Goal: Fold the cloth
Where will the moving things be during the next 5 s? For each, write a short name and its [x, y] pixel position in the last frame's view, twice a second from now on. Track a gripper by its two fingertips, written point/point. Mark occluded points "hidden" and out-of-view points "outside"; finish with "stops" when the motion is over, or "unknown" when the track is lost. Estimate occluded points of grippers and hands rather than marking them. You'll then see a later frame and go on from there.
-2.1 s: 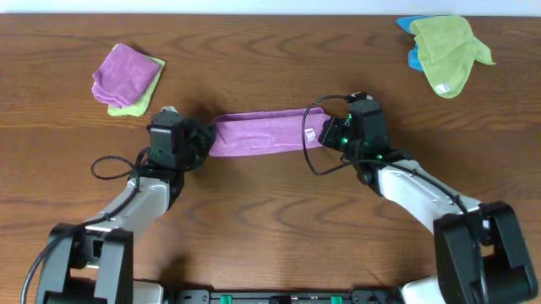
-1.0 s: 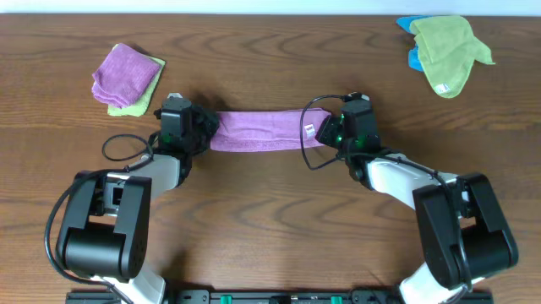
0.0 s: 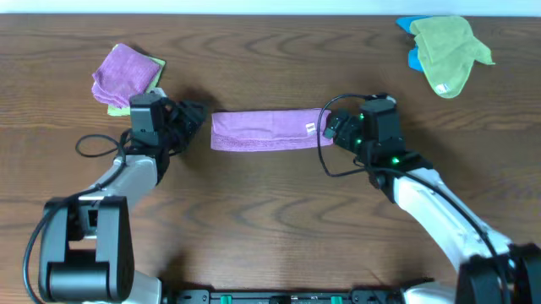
purple cloth with white tag: [270, 130] [270, 130] [270, 130] [270, 130] [270, 130] [270, 130] [270, 130] [269, 129] [266, 130] [261, 130] [255, 130]
robot's left gripper: [197, 119]/[206, 107] [212, 105]/[213, 105] [230, 120]/[231, 120] [228, 135]/[229, 134] stops
robot's right gripper: [329, 116]/[360, 133] [322, 121]/[350, 142] [322, 123]/[348, 147] [313, 127]/[339, 150] [308, 129]/[332, 151] [304, 121]/[324, 143] [312, 125]/[325, 139] [320, 129]/[320, 129] [317, 115]/[317, 115] [288, 119]/[288, 119] [267, 114]/[267, 114]

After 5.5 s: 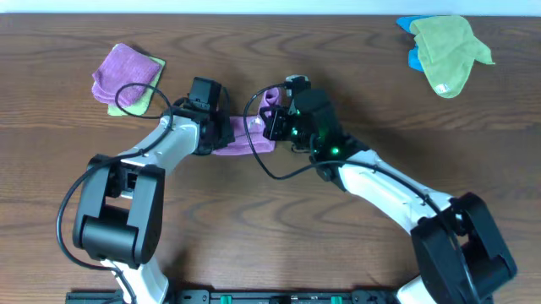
purple cloth with white tag: [249, 129] [244, 129] [240, 129] [234, 130] [228, 131] stops
robot's left gripper: [225, 137]/[225, 137] [223, 131]/[224, 130] [193, 120]/[194, 119] [181, 122]/[182, 122] [167, 123]/[168, 123] [167, 123]/[168, 123] [167, 123]/[168, 123] [166, 123]/[167, 123] [152, 123]/[155, 121] [130, 120]/[145, 111] [110, 124]/[141, 102]
robot's right gripper: [261, 111]/[261, 111] [249, 113]/[249, 113] [239, 114]/[239, 114] [220, 123]/[220, 123] [212, 130]/[212, 130] [209, 127]/[209, 127] [206, 131]/[206, 131] [184, 146]/[210, 138] [186, 152]/[216, 140] [184, 141]/[215, 127] [200, 120]/[234, 108]

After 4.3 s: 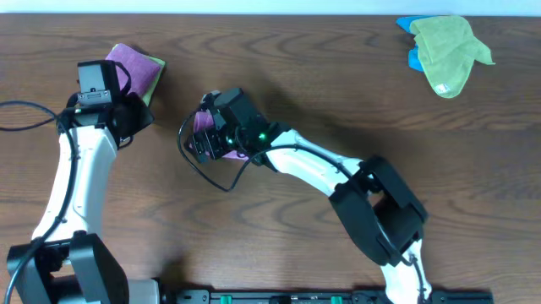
purple cloth with white tag: [225, 133] [225, 133] [225, 133] [225, 133] [225, 133] [225, 133] [225, 133] [232, 131] [235, 130] [208, 106] [173, 76]
robot's left gripper: [133, 119]/[143, 113] [118, 123]/[145, 105] [117, 127]/[146, 105] [144, 148]/[169, 123] [173, 167]/[189, 141] [190, 166]/[205, 141] [197, 157]/[210, 134] [211, 146]/[221, 128] [217, 142]/[218, 141] [214, 94]/[214, 94] [186, 50]/[187, 50]
robot's right gripper: [185, 146]/[216, 132] [186, 124]/[218, 110] [234, 105]/[271, 96] [302, 125]/[340, 118] [351, 175]/[393, 174] [354, 177]/[396, 178] stops

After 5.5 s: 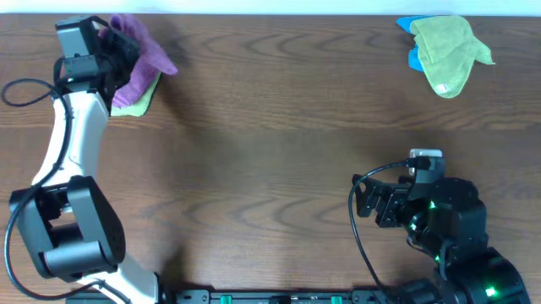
purple cloth with white tag: [139, 46] [137, 44] [135, 45] [134, 50] [131, 60] [130, 65] stops
robot's left gripper: [135, 42]/[135, 42] [128, 33]/[128, 32] [133, 41]/[133, 41] [125, 57]/[125, 56] [116, 73]/[117, 73] [109, 84]/[113, 78] [92, 101]/[108, 81] [81, 99]/[105, 72] [79, 112]/[108, 86] [126, 102]/[161, 86] [155, 117]/[191, 106]

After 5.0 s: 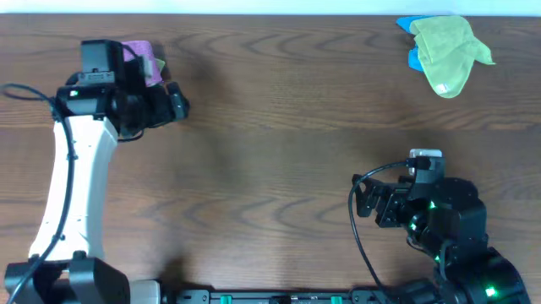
robot's left gripper: [155, 117]/[191, 106] [150, 121]/[192, 123] [148, 178]/[191, 187] [140, 199]/[183, 204] [134, 212]/[177, 214] stops
robot's right gripper: [354, 177]/[396, 179] [354, 177]/[396, 178] [354, 177]/[396, 179] [354, 177]/[396, 179] [354, 177]/[396, 179] [354, 177]/[396, 179] [354, 177]/[396, 179] [354, 177]/[396, 179] [364, 189]/[408, 191] [378, 200]/[420, 202] [377, 205]/[420, 205]

